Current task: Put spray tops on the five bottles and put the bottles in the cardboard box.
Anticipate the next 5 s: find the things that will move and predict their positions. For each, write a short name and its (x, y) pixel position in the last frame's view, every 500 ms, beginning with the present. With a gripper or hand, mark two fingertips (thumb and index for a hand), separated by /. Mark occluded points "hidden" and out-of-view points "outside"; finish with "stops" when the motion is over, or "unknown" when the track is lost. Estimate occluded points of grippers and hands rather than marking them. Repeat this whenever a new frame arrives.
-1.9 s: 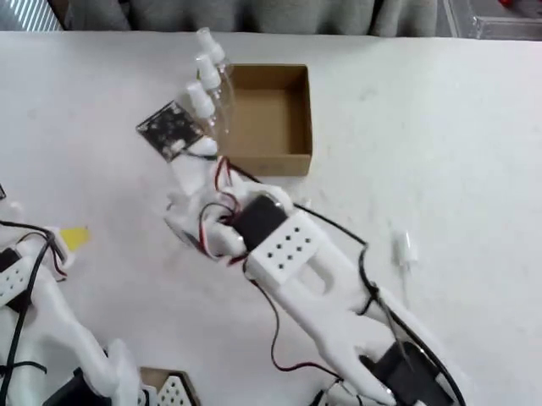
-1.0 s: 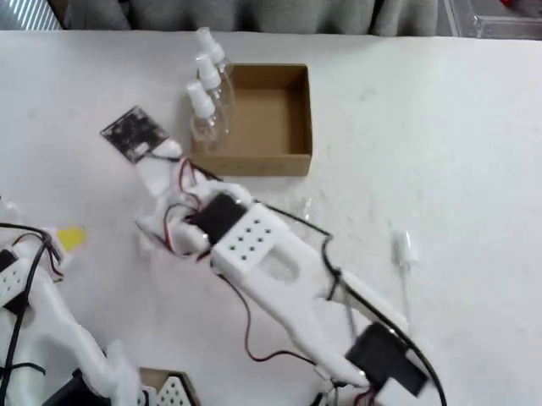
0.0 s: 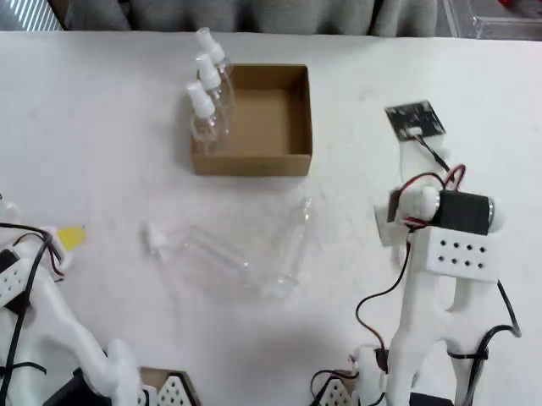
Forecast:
white spray top with tube: (161, 256) (161, 256) (161, 256) (161, 256) (161, 256) (161, 256) (157, 257) (134, 262) (126, 264) stops
right gripper: (391, 237)/(418, 239) (398, 256)/(428, 262) (394, 258)/(421, 263) (394, 253)/(414, 257) (345, 233)/(363, 231) (257, 227)/(273, 220) (174, 239)/(189, 228) (200, 230)/(218, 217) (288, 220)/(310, 210) (310, 220)/(335, 213) (300, 226)/(331, 218)

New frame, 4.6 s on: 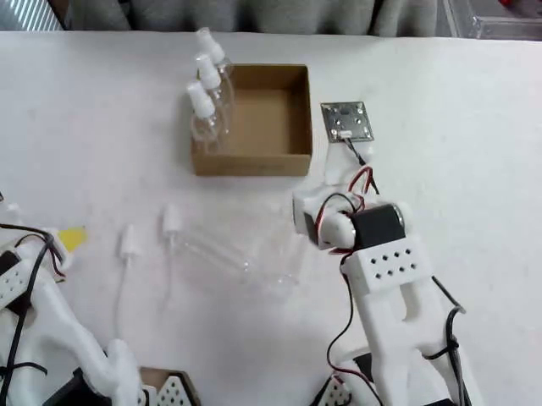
right gripper: (312, 220)/(337, 214) (297, 228)/(329, 220) (283, 235)/(322, 225) (274, 245)/(314, 237) (270, 245)/(305, 239) (327, 240)/(362, 241) (363, 253)/(397, 258) (398, 266)/(431, 274) (426, 275)/(458, 287) (421, 272)/(454, 284) (419, 265)/(453, 276)

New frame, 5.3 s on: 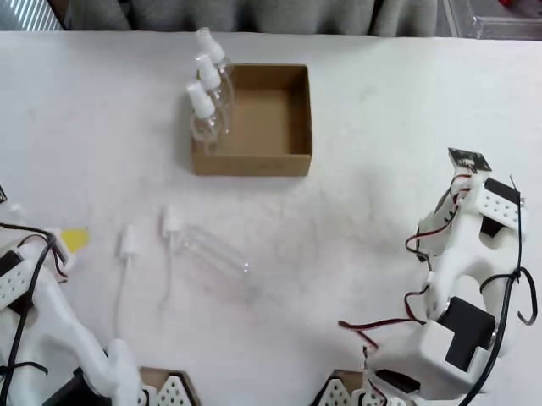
white spray top with tube: (170, 241) (170, 241) (170, 241) (170, 241) (170, 241) (170, 241) (169, 241) (166, 241) (162, 241) stops
clear plastic bottle: hidden hidden hidden hidden (415, 274) (390, 270) (390, 269) (390, 269) (390, 269) (390, 269) (405, 237)
left gripper: (41, 259)/(89, 234) (41, 259)/(89, 234) (41, 259)/(89, 234) (41, 259)/(89, 234) (56, 249)/(109, 231) (101, 229)/(165, 226) (127, 224)/(186, 223) (138, 222)/(184, 223) (149, 220)/(181, 222) (153, 220)/(180, 221) (156, 220)/(178, 221)
right gripper: (421, 258)/(455, 268) (422, 265)/(455, 276) (422, 271)/(456, 284) (421, 272)/(454, 284) (403, 269)/(438, 279) (378, 261)/(413, 268) (378, 255)/(413, 262) (378, 255)/(413, 262) (378, 255)/(413, 261) (378, 254)/(413, 260) (389, 225)/(426, 231)

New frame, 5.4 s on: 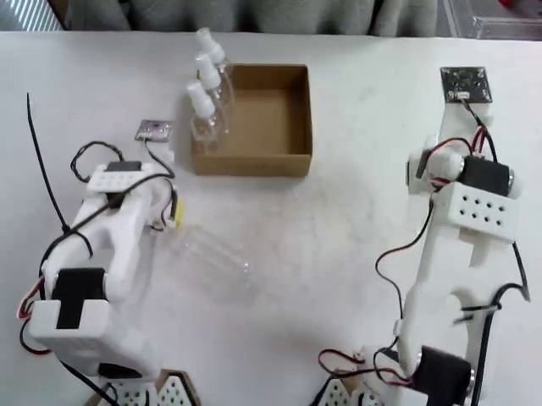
white spray top with tube: (158, 241) (158, 241) (149, 239) hidden (105, 74) (140, 85) (185, 97) (188, 111) (179, 112) (196, 142) (212, 173)
clear plastic bottle: (434, 173) (400, 127) (369, 125) (294, 164) (234, 213) (223, 224) stops
left gripper: (155, 220)/(176, 221) (155, 220)/(176, 221) (147, 218)/(169, 222) (118, 156)/(143, 150) (93, 68)/(130, 66) (121, 58)/(161, 58) (163, 69)/(203, 69) (167, 85)/(206, 83) (154, 87)/(194, 84) (176, 122)/(213, 121) (199, 156)/(233, 158)
right gripper: (412, 169)/(452, 173) (382, 120)/(423, 125) (352, 113)/(395, 118) (277, 163)/(321, 155) (214, 221)/(255, 195) (202, 235)/(241, 204) stops

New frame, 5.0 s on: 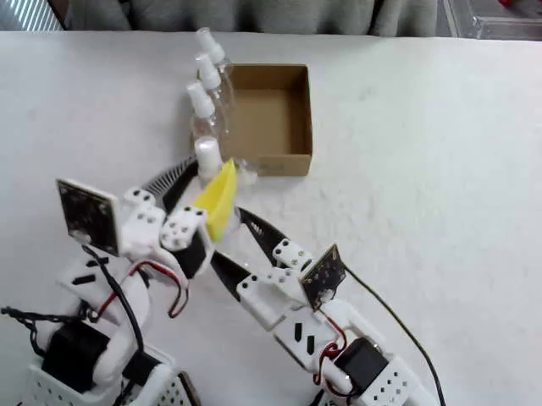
white spray top with tube: (212, 173) (215, 192) (224, 193) (236, 187) (260, 172) (282, 146) (275, 130) (274, 145) (287, 168) (294, 160) (318, 98)
clear plastic bottle: (223, 228) (223, 231) (227, 229) (235, 224) (254, 208) (270, 181) (265, 169) (262, 180) (264, 191) (265, 179) (294, 121)
left gripper: (199, 156)/(233, 158) (202, 175)/(234, 181) (207, 186)/(258, 206) (203, 194)/(269, 224) (188, 203)/(233, 224) (212, 227)/(217, 231) (261, 243)/(266, 248) (266, 231)/(272, 238) (260, 224)/(266, 231) (237, 219)/(243, 225) (151, 206)/(158, 206)
right gripper: (201, 238)/(238, 207) (201, 241)/(239, 211) (206, 234)/(244, 205) (214, 225)/(254, 198) (235, 207)/(277, 186) (253, 180)/(298, 167) (245, 169)/(291, 156) (243, 181)/(289, 164) (249, 195)/(296, 178) (254, 182)/(300, 170) (284, 115)/(326, 112)

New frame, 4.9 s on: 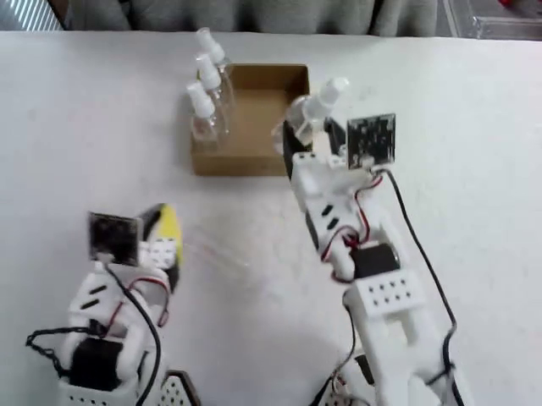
white spray top with tube: (319, 105) (311, 72) (303, 48) (305, 41) (307, 42) (305, 46) (300, 46) (296, 47) (296, 47) hidden hidden
clear plastic bottle: (295, 126) (290, 99) (286, 79) (290, 70) (293, 71) (292, 74) (290, 75) (288, 76) stops
left gripper: (163, 204)/(169, 205) (105, 214)/(111, 213) (79, 218)/(85, 217) (91, 216)/(99, 216) stops
right gripper: (285, 120)/(328, 117) (280, 94)/(318, 91) (274, 74)/(309, 72) (277, 66)/(311, 65) (281, 70)/(314, 68) (278, 75)/(311, 72) (276, 76)/(310, 72) (274, 78)/(308, 73) stops
human hand: outside outside (330, 397)/(314, 388) (341, 375)/(330, 360) (330, 364)/(324, 351) (322, 361)/(319, 350) (321, 360)/(321, 361) (320, 357)/(323, 369) (318, 347)/(321, 369) (318, 332)/(318, 372) (318, 320)/(315, 375)

